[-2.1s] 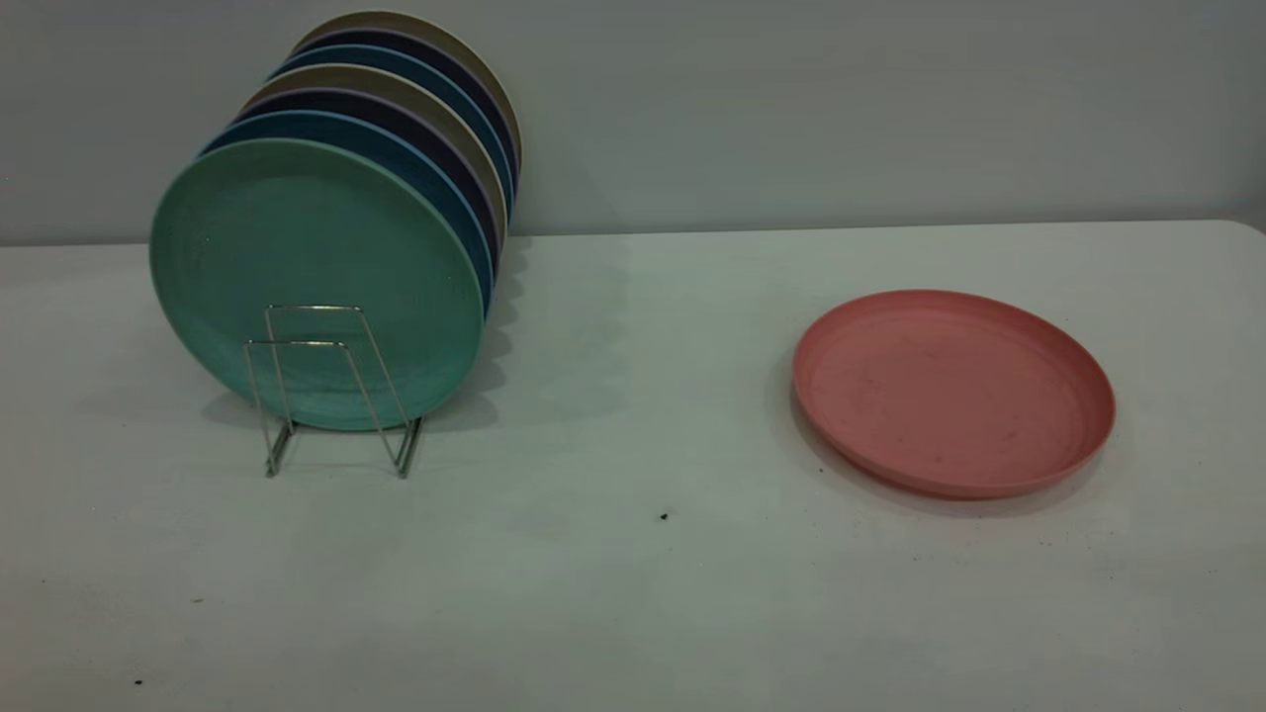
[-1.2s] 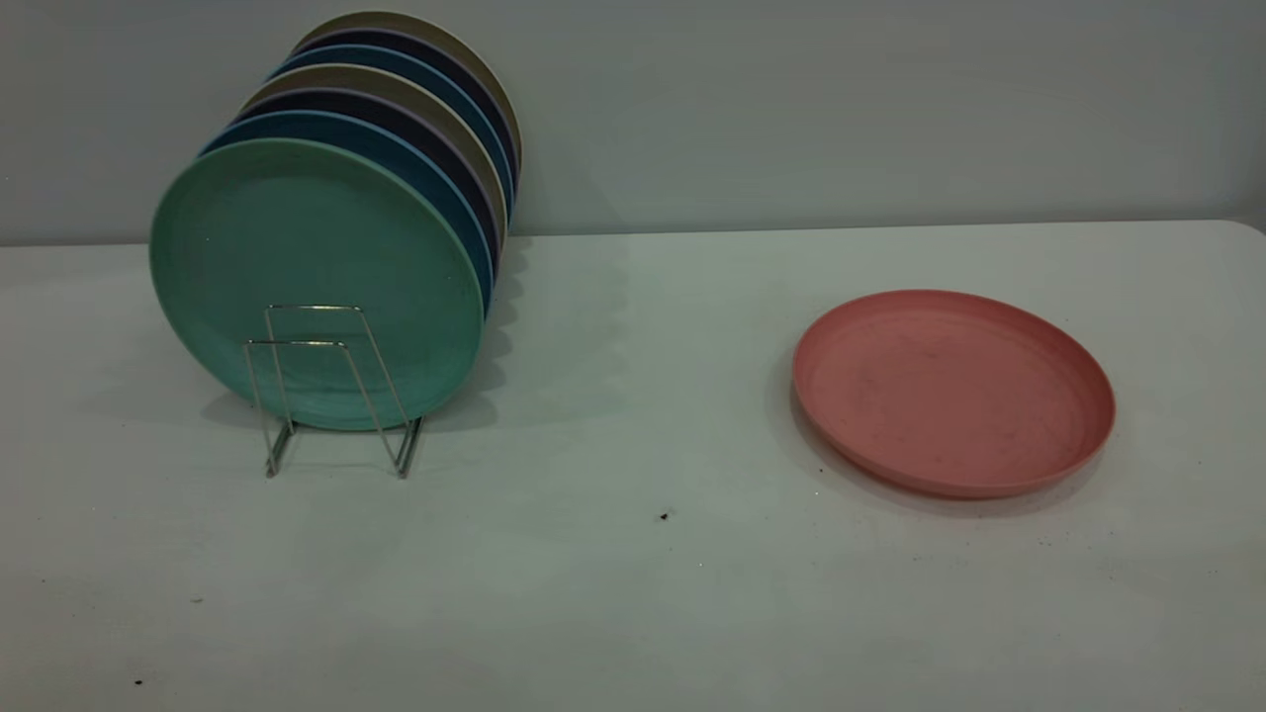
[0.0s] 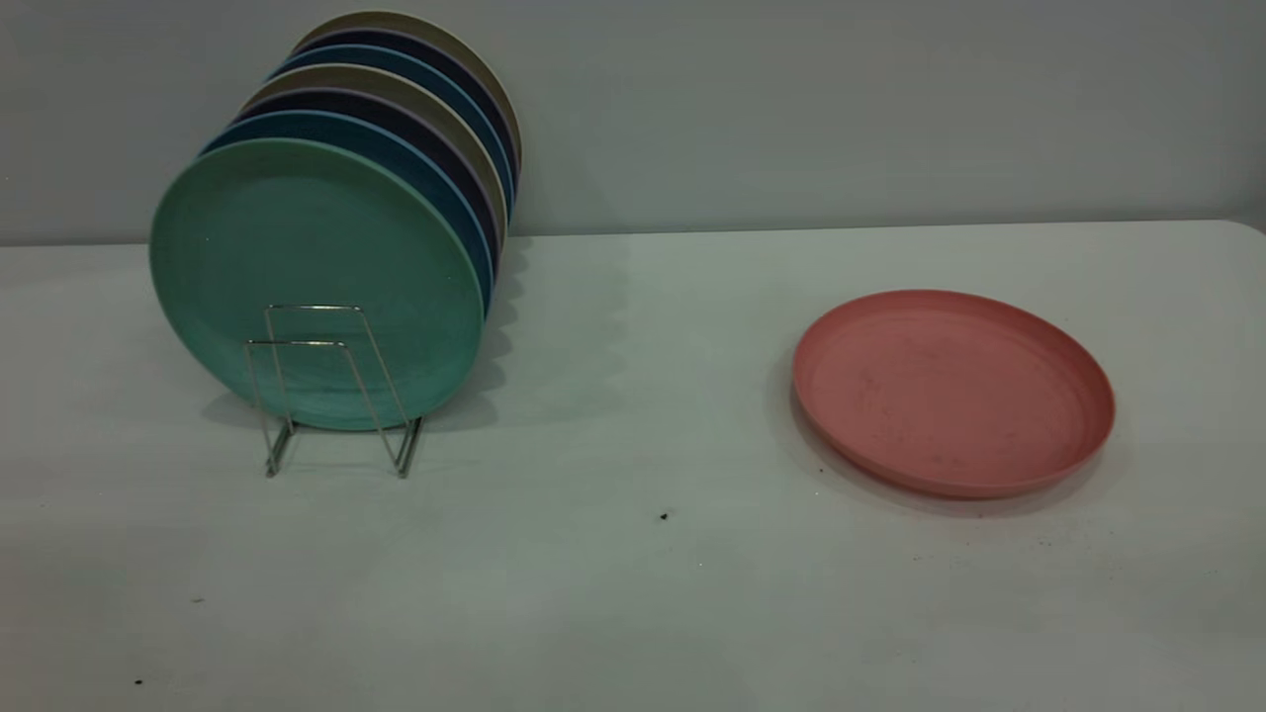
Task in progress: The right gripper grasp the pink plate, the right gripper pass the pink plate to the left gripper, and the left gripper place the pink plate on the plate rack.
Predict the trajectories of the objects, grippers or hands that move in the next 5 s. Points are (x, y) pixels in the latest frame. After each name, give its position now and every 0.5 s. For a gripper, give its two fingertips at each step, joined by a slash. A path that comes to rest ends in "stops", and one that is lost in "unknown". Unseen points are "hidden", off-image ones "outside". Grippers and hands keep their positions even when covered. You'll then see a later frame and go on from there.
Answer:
pink plate: (953, 392) (953, 392) (953, 392) (948, 390) (943, 389) (938, 388) (878, 389) (827, 379) (776, 360) (766, 361) (640, 235)
robot's left gripper: outside outside (167, 124)/(244, 120) (499, 242)/(566, 235) (596, 306)/(662, 305) (597, 305)/(662, 304) (585, 295)/(653, 290) (600, 301)/(669, 288) (622, 332)/(669, 321) (640, 323)/(648, 321) (534, 182)/(541, 183)
robot's right gripper: outside outside (1066, 326)/(1146, 350) (1113, 320)/(1176, 363) (1073, 385)/(1125, 422) (1032, 410)/(1070, 446) (1003, 423)/(1004, 424) (957, 399)/(958, 400) (909, 386)/(909, 387) (887, 335)/(896, 349) outside/(1007, 3)

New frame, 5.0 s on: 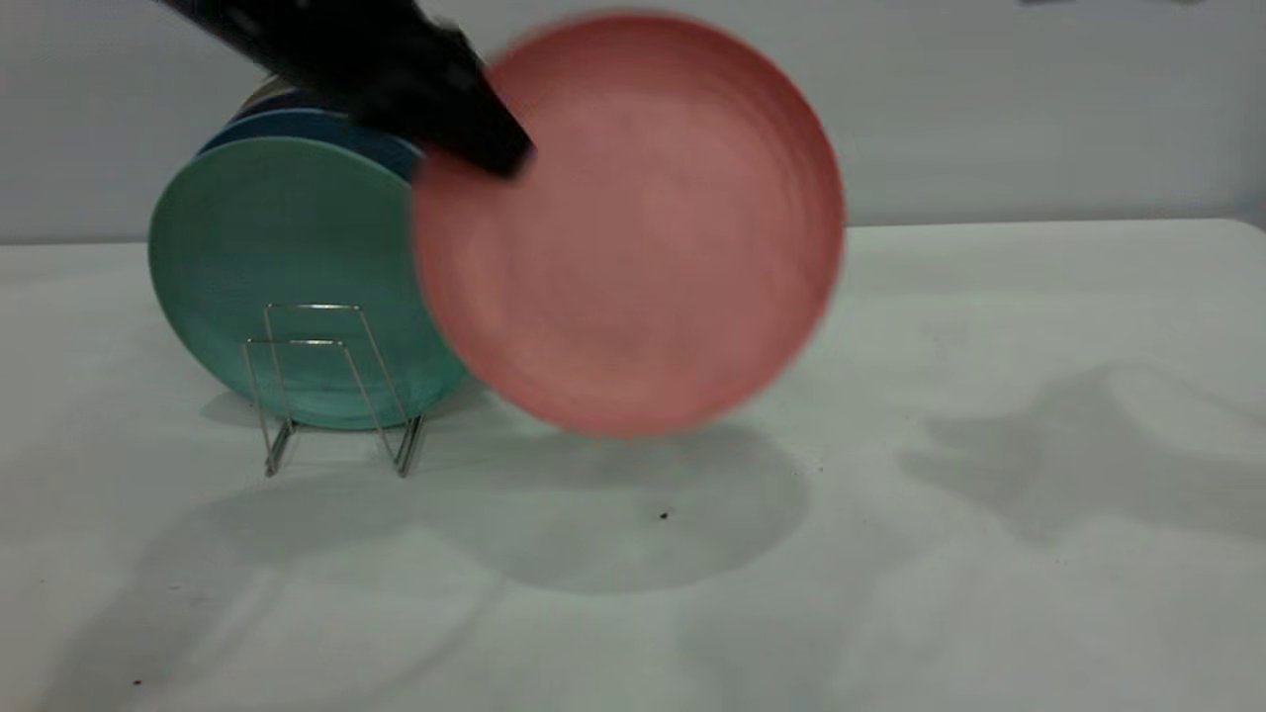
pink plate: (629, 223) (265, 120) (161, 146) (194, 116) (218, 151) (240, 192) (260, 243) (277, 282) (285, 305) (290, 317) (291, 318)
robot's left gripper: (516, 154)/(522, 156) outside outside outside (212, 16)/(209, 27) (228, 58)/(225, 68) (243, 100)/(240, 112) (246, 92)/(239, 137) (247, 103)/(239, 151) outside/(168, 10) outside

